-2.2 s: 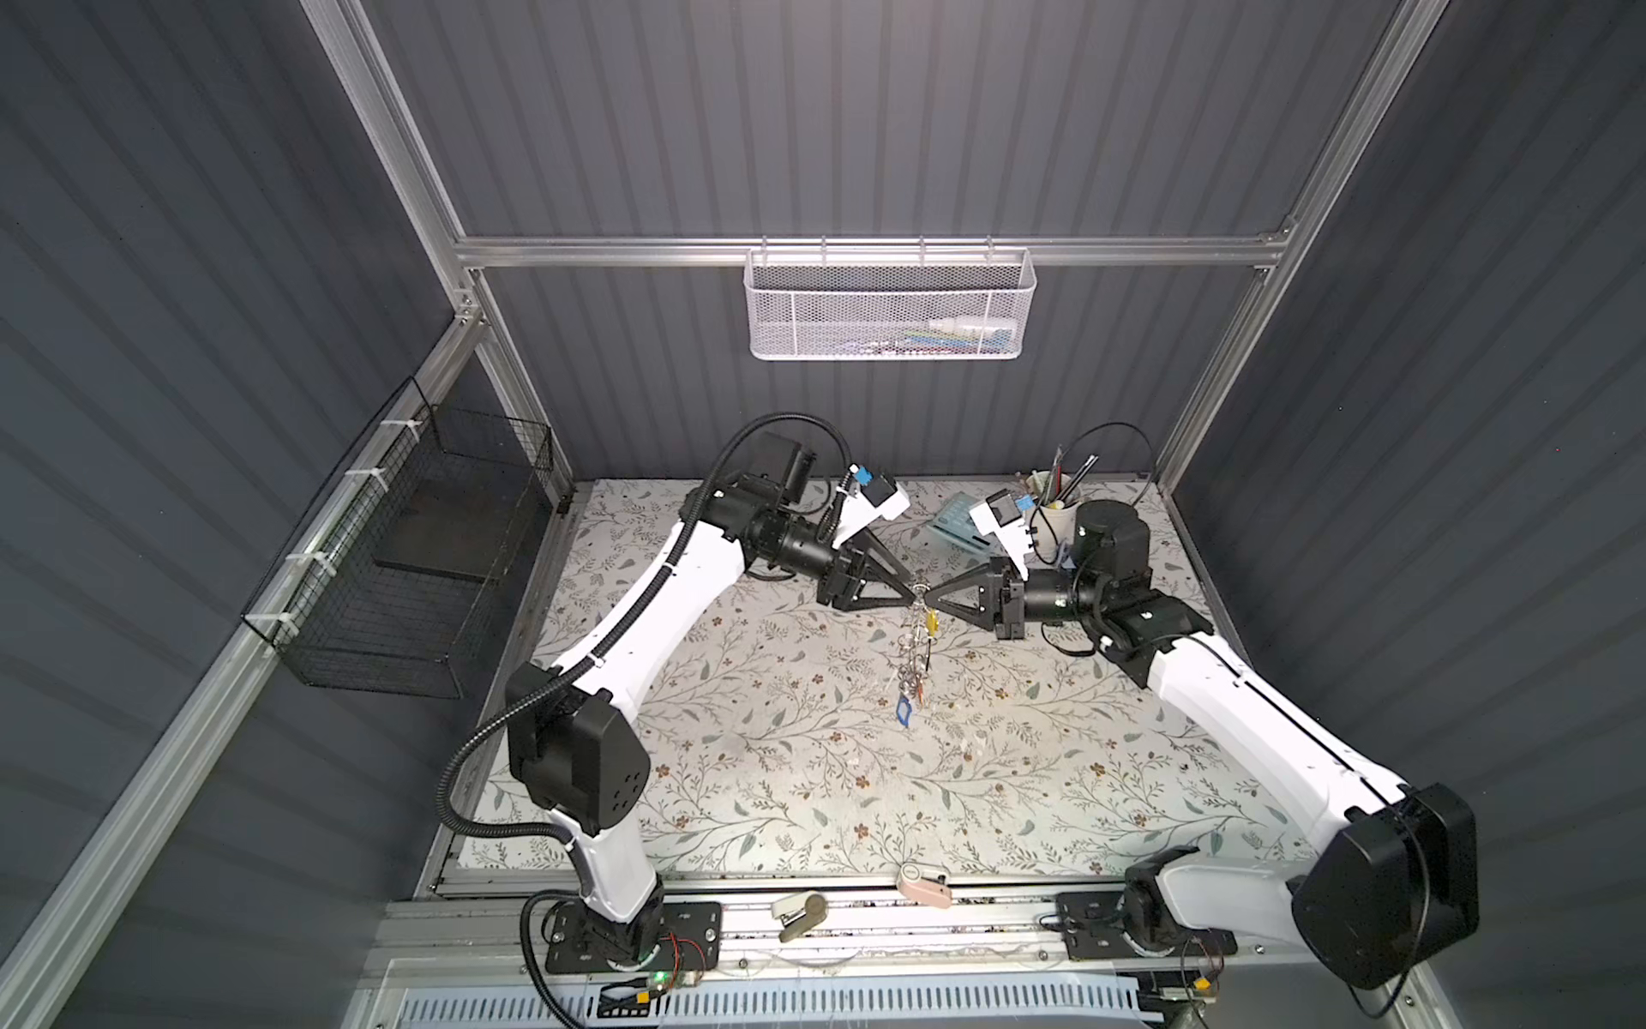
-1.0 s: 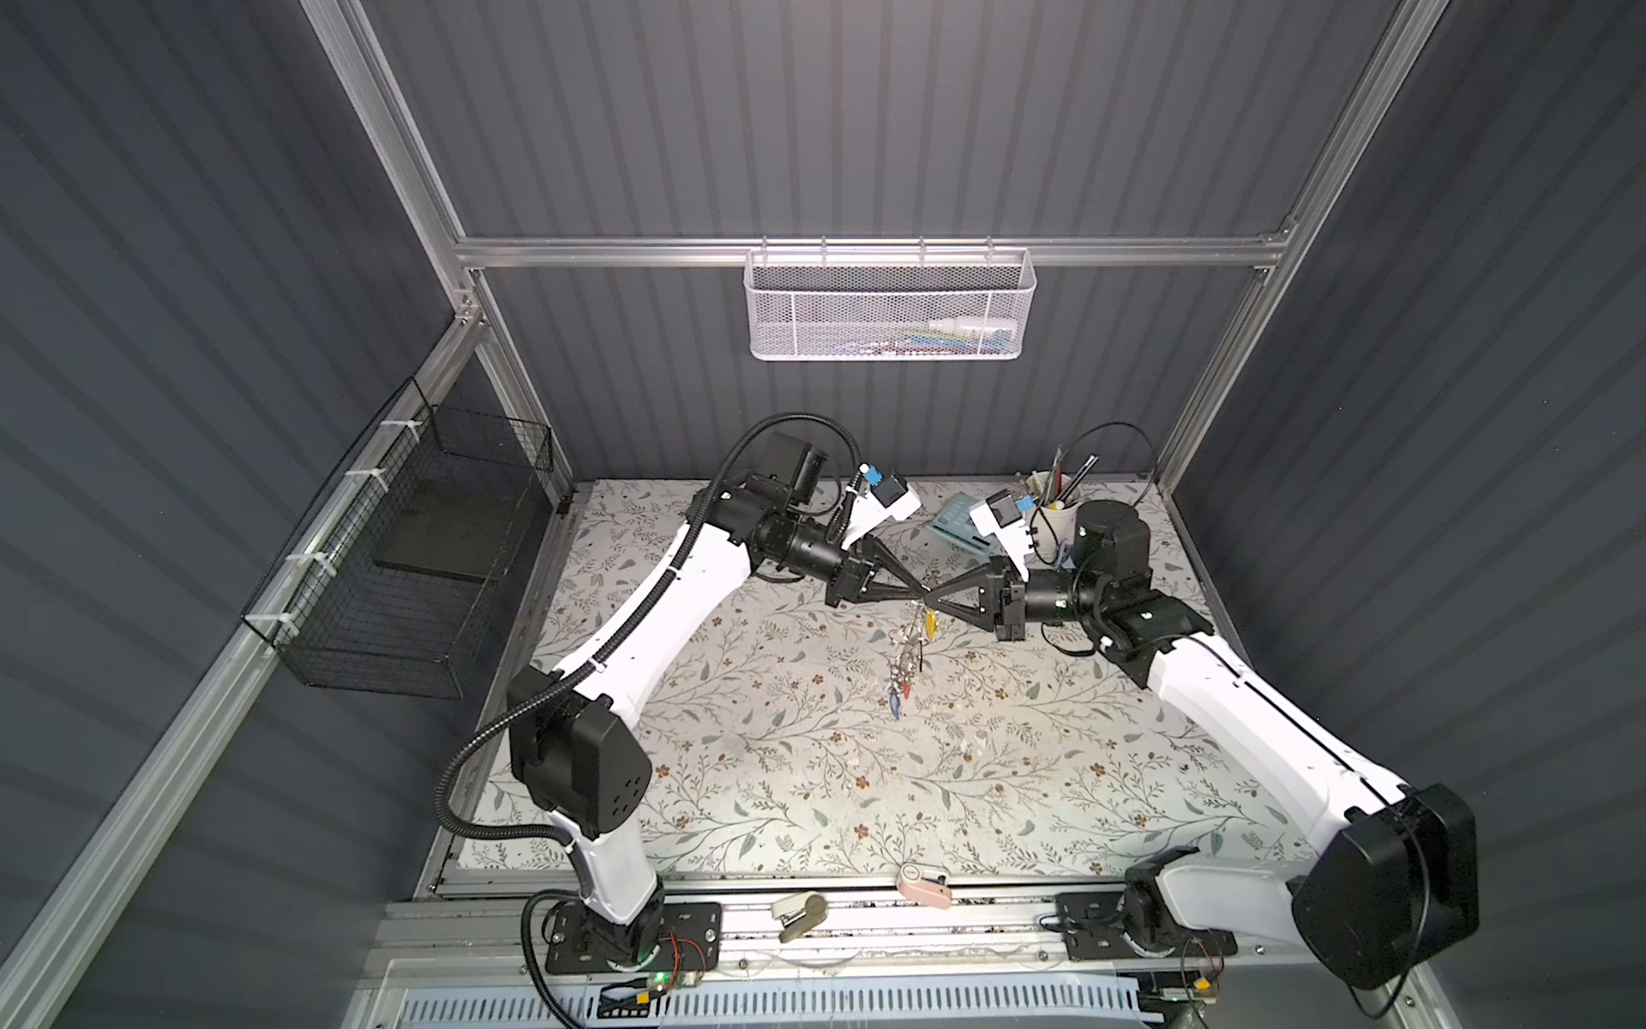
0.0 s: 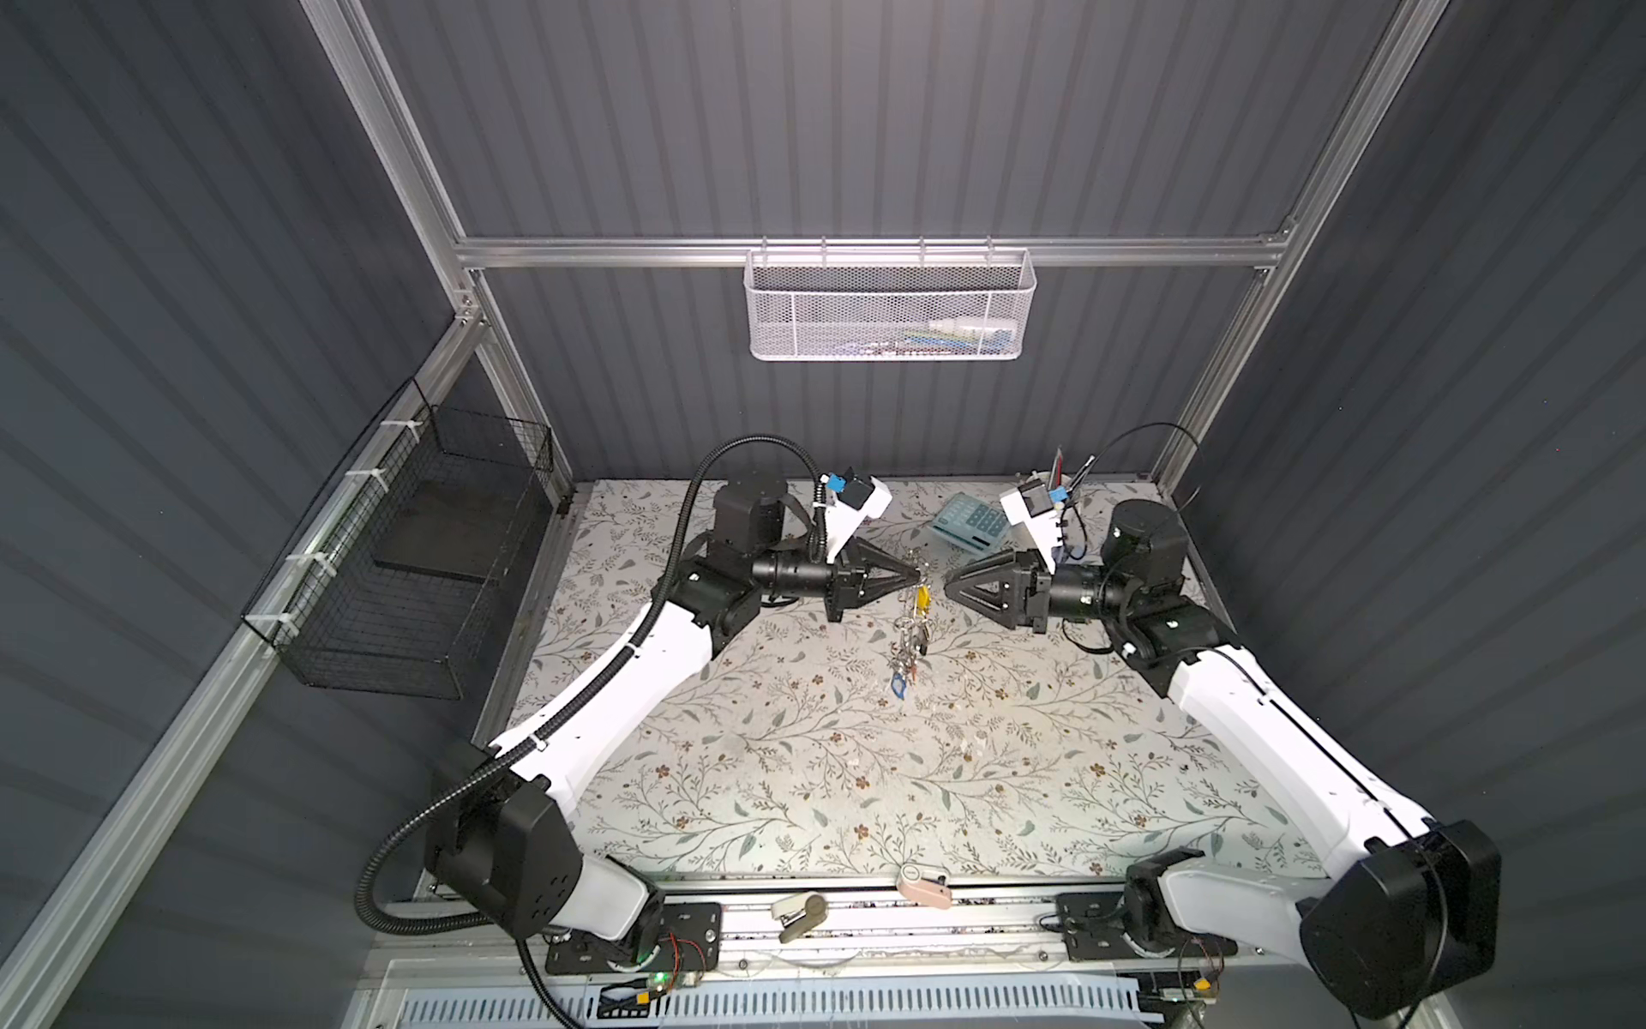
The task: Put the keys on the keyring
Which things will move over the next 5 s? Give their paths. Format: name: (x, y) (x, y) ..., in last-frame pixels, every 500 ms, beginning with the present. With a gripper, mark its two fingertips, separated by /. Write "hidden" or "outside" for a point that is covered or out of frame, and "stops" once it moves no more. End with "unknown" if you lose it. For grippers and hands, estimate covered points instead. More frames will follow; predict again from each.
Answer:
robot's right gripper: (946, 591)/(946, 580) (928, 591)/(928, 583) (923, 589)/(923, 583) (922, 589)/(921, 582) (921, 585)/(921, 584) (915, 587)/(915, 586) (908, 579)/(908, 577) (961, 579)/(963, 569) (928, 576)/(929, 566) (922, 572)/(922, 572) (920, 577)/(920, 577)

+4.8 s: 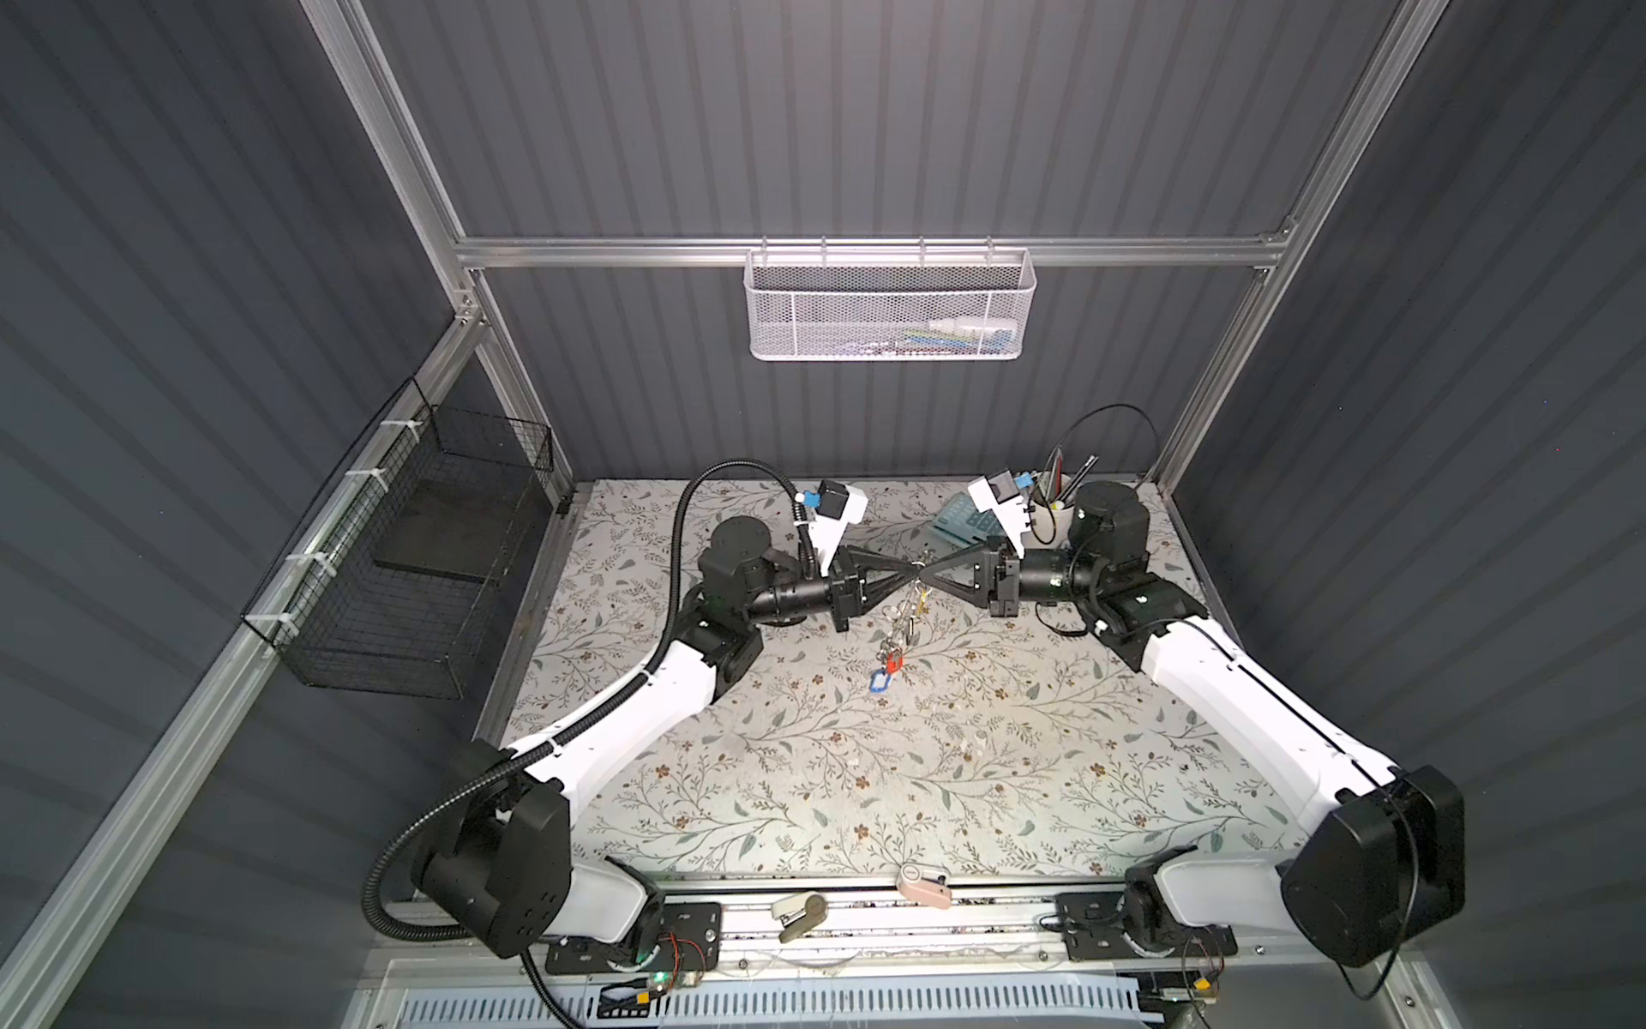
robot's left gripper: (917, 571)/(918, 573) (869, 547)/(882, 568) (890, 550)/(895, 571) (911, 587)/(914, 598) (909, 591)/(910, 596) (907, 593)/(908, 594) stops

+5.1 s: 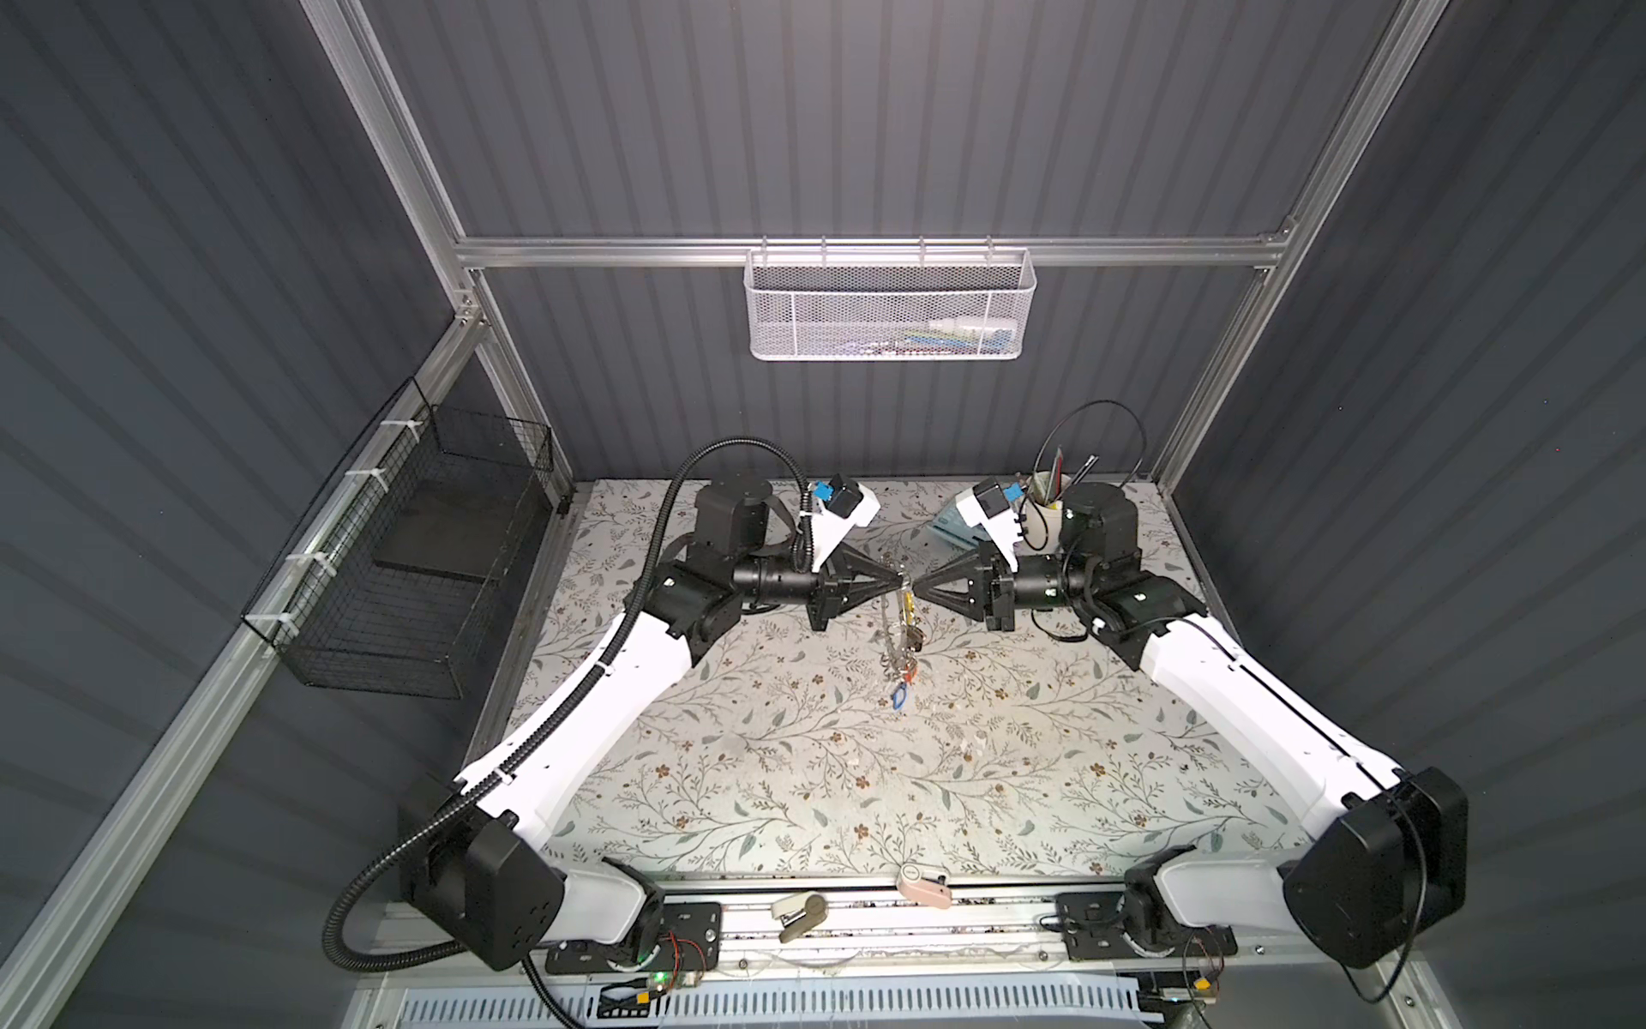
robot's left gripper: (901, 581)/(902, 582) (901, 581)/(901, 582) (901, 577)/(902, 577) (904, 573)/(904, 573) (907, 572)/(907, 573) (913, 578)/(913, 579) (914, 574)/(914, 575) (913, 572)/(913, 573) (889, 571)/(899, 584) (876, 534)/(886, 563) (905, 571)/(910, 592)
robot's right gripper: (914, 590)/(914, 587) (914, 589)/(914, 589) (913, 590)/(913, 590) (900, 588)/(900, 588) (929, 575)/(931, 568) (938, 579)/(942, 563) (919, 578)/(920, 569) (915, 579)/(915, 579) (918, 580)/(918, 580) (921, 594)/(921, 594) (919, 601)/(919, 601)

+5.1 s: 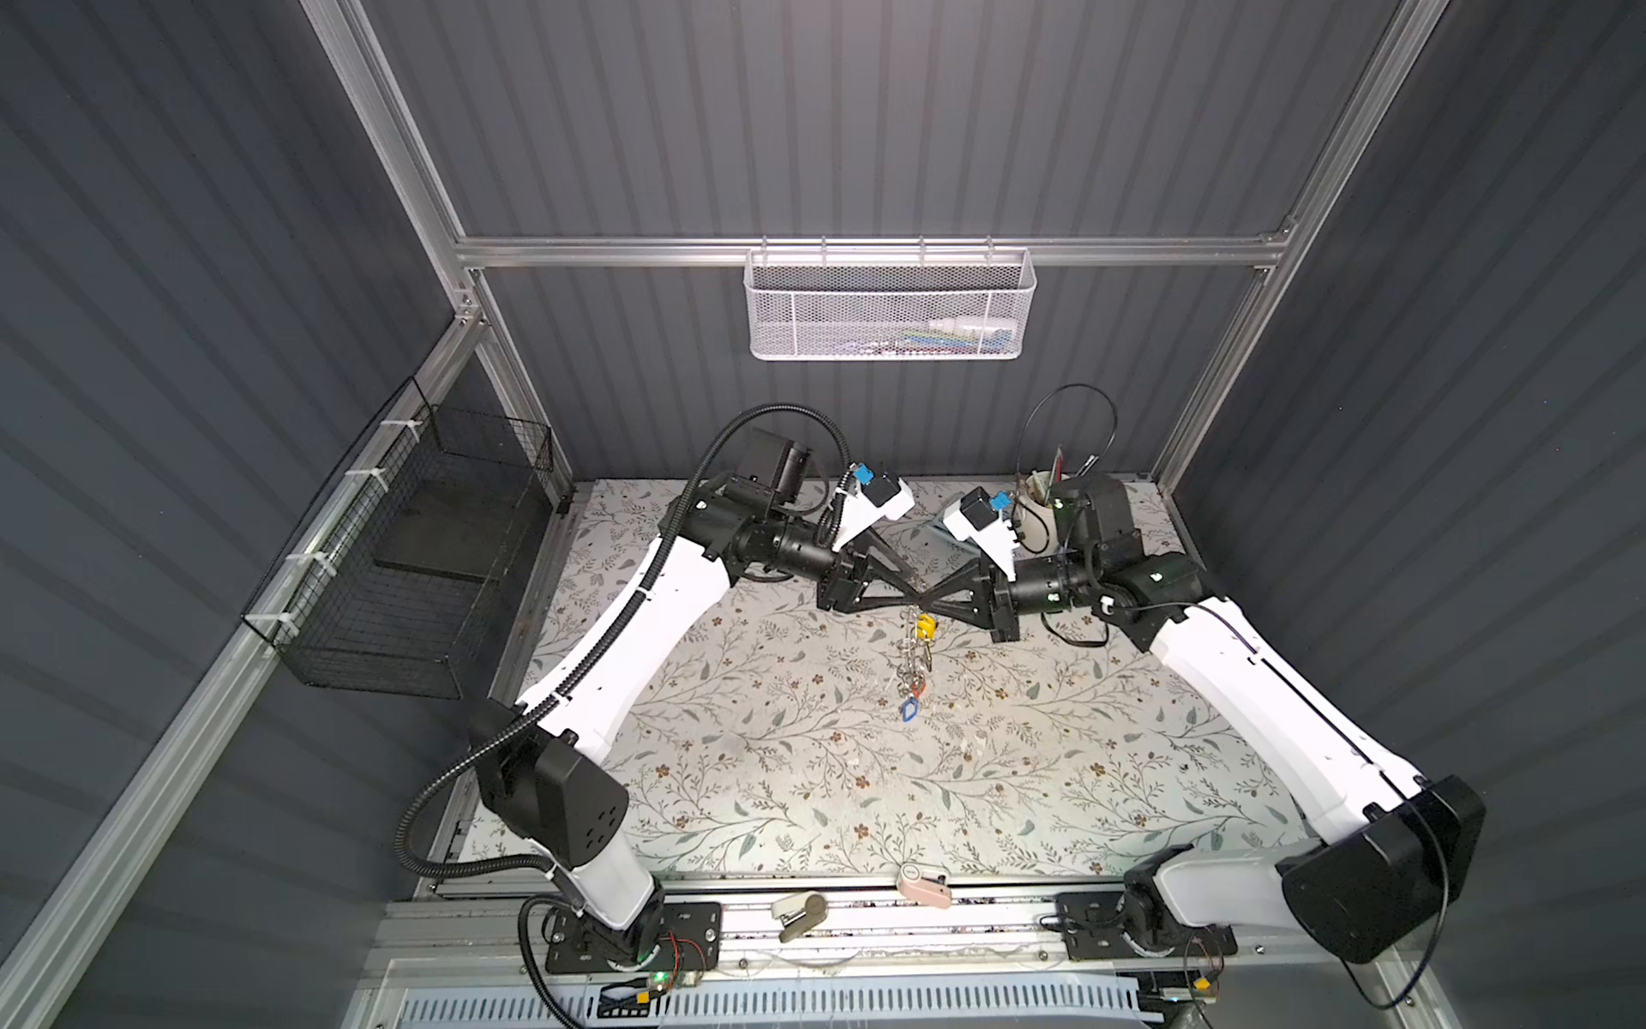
large metal keyring with tagged keys: (916, 656) (916, 656) (911, 656) (908, 644) (909, 634) (904, 629) (898, 623) (892, 618) (892, 610) (897, 607) (934, 616)
robot's left gripper: (909, 574)/(914, 596) (912, 583)/(915, 595) (915, 590)/(915, 591) (909, 583)/(909, 584) (909, 573)/(909, 573) (909, 569)/(909, 569) (911, 566)/(911, 567) (909, 558)/(910, 559) (903, 550)/(903, 550) (909, 547)/(910, 547) (922, 567)/(923, 567)
robot's right gripper: (918, 601)/(918, 601) (917, 601)/(917, 601) (917, 599)/(917, 599) (935, 595)/(940, 576) (924, 593)/(926, 576) (916, 587)/(916, 586) (915, 585)/(915, 585) (910, 574)/(910, 574) (907, 561)/(908, 560) (906, 561)/(908, 557) (951, 550)/(958, 540)

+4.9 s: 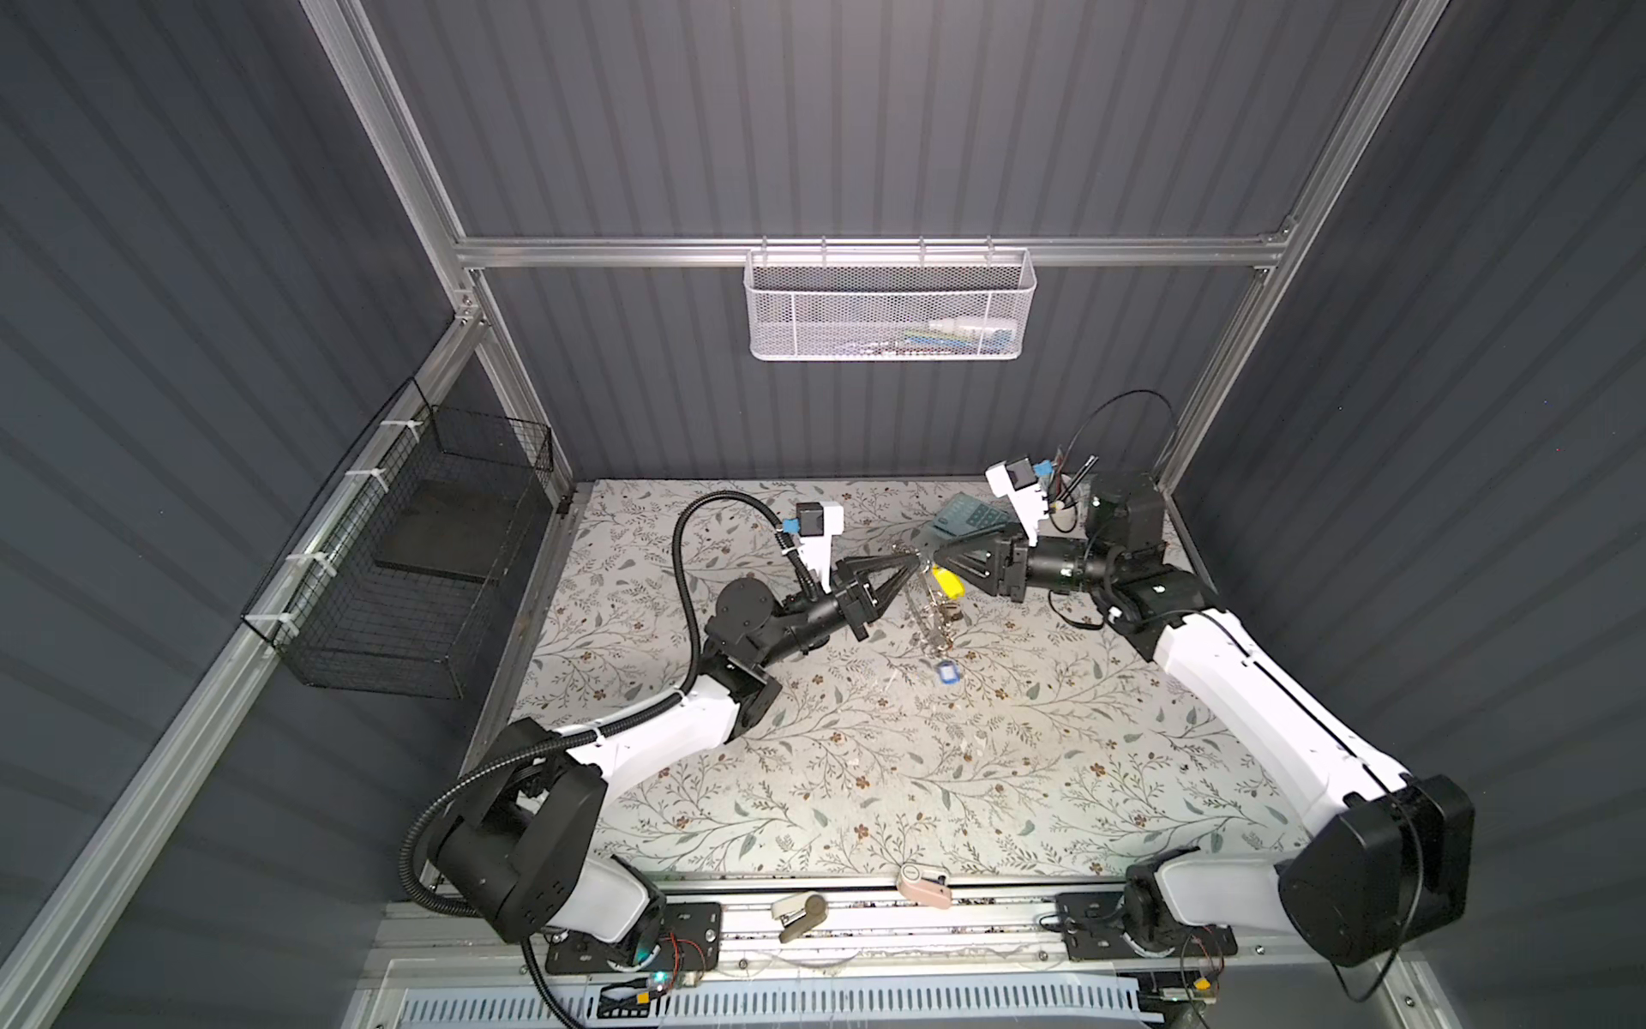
large metal keyring with tagged keys: (936, 612) (926, 633) (921, 635) (908, 634) (910, 631) (914, 646) (916, 647) (918, 650) (916, 644) (915, 634) (911, 625)
robot's left gripper: (918, 560)/(918, 560) (926, 574)/(926, 575) (926, 574)/(926, 574) (925, 572)/(925, 572) (862, 548)/(877, 561) (883, 556)/(889, 576) (914, 590)/(916, 602) (917, 595)/(917, 598) (914, 596)/(914, 596) (914, 578)/(914, 578) (916, 567)/(916, 567)
robot's right gripper: (936, 556)/(941, 547) (949, 557)/(955, 544) (931, 577)/(933, 569) (928, 576)/(928, 576) (927, 578)/(927, 578) (923, 590)/(923, 590) (922, 592)/(922, 592) (920, 594)/(920, 594) (924, 592)/(926, 577) (931, 591)/(933, 581) (917, 587)/(918, 582)

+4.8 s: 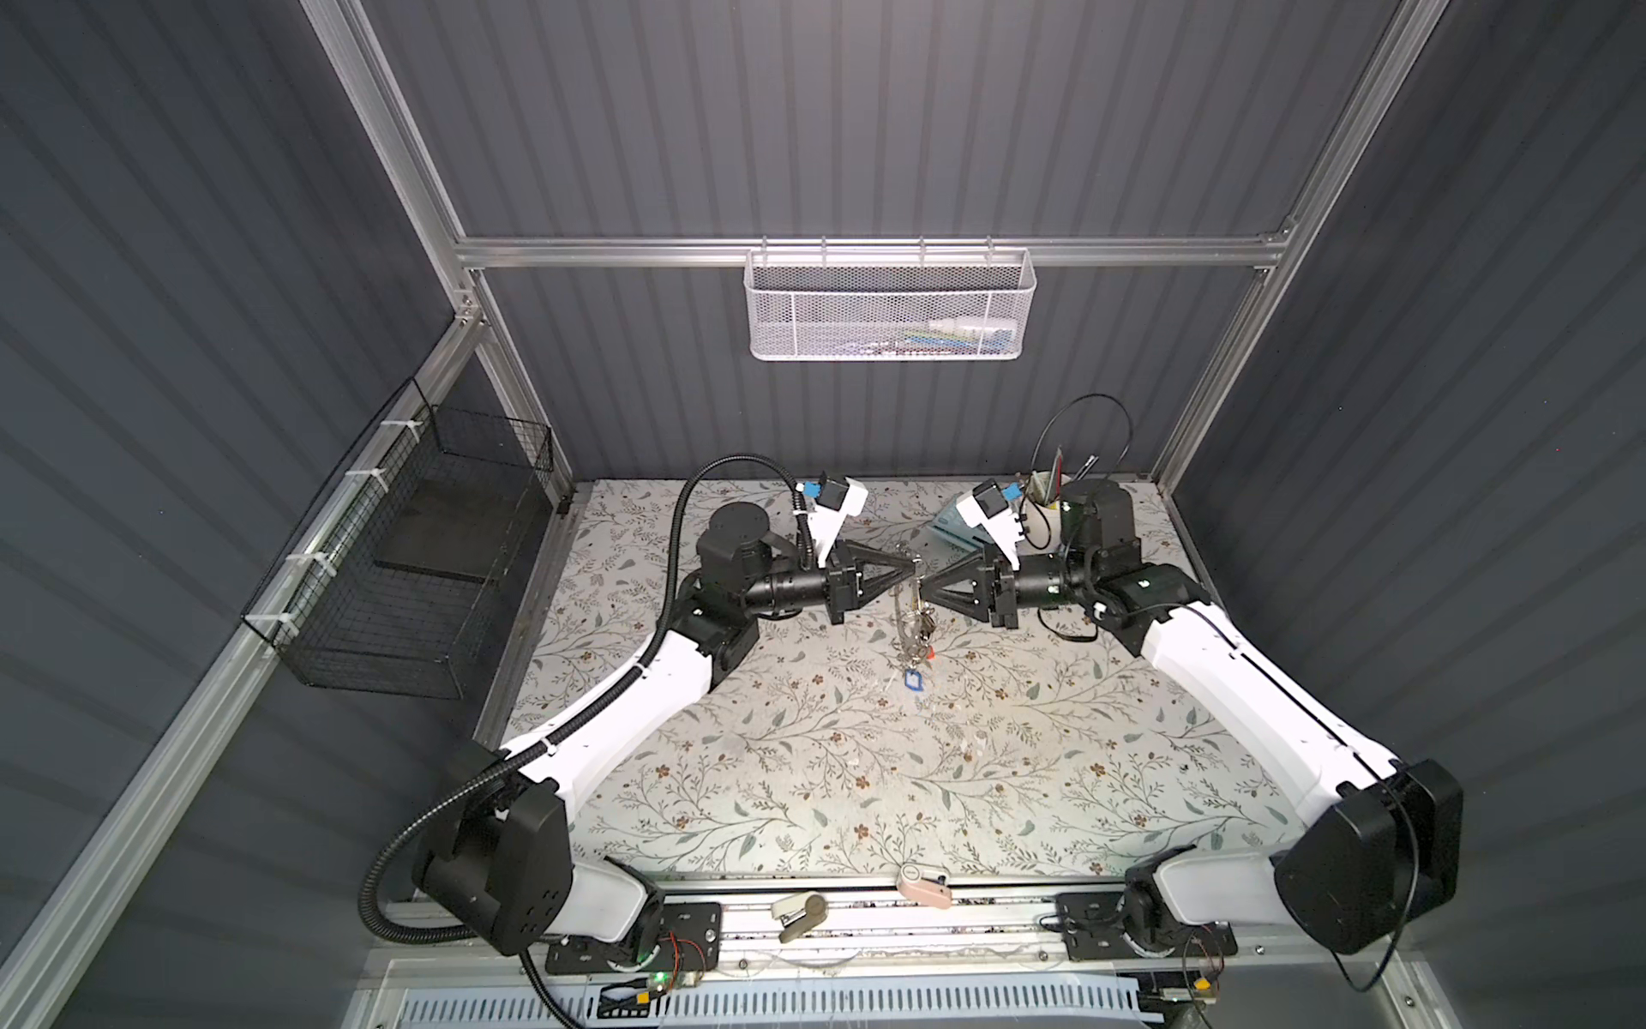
large metal keyring with tagged keys: (913, 625) (908, 625) (906, 615) (922, 616) (925, 611) (922, 620) (919, 629) (925, 643) (932, 655) stops
robot's left gripper: (913, 567)/(914, 567) (911, 565)/(911, 565) (913, 560)/(913, 561) (914, 559)/(914, 559) (915, 560)/(915, 560) (915, 565)/(916, 565) (884, 545)/(894, 552) (878, 542)/(886, 560) (900, 584)/(902, 600) (922, 600)/(922, 612) (920, 610)/(920, 610)
robot's right gripper: (921, 592)/(921, 587) (912, 578)/(913, 572) (924, 566)/(925, 559) (937, 563)/(938, 557) (934, 559)/(934, 553) (922, 565)/(922, 565) (923, 571)/(923, 571) (926, 591)/(926, 590) (925, 603)/(925, 603) stops

